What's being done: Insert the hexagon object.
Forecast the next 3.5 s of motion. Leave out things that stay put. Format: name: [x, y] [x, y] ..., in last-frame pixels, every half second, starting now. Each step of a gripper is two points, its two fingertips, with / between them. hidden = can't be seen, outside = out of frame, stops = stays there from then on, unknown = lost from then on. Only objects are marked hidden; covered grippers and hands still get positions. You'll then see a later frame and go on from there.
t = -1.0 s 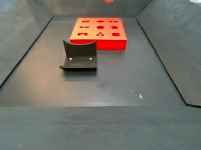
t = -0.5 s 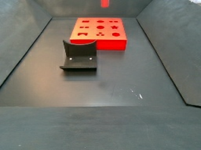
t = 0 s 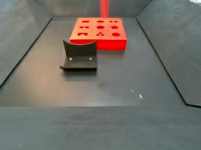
red hexagonal peg: [105, 8] [108, 14] [113, 15] [118, 16] [117, 17] [118, 18] [118, 19] [118, 20]
robot gripper: outside outside outside [115, 1]/[125, 0] [114, 2]/[123, 1] [115, 3]/[124, 2] [115, 7]/[125, 5] [115, 9]/[124, 8]

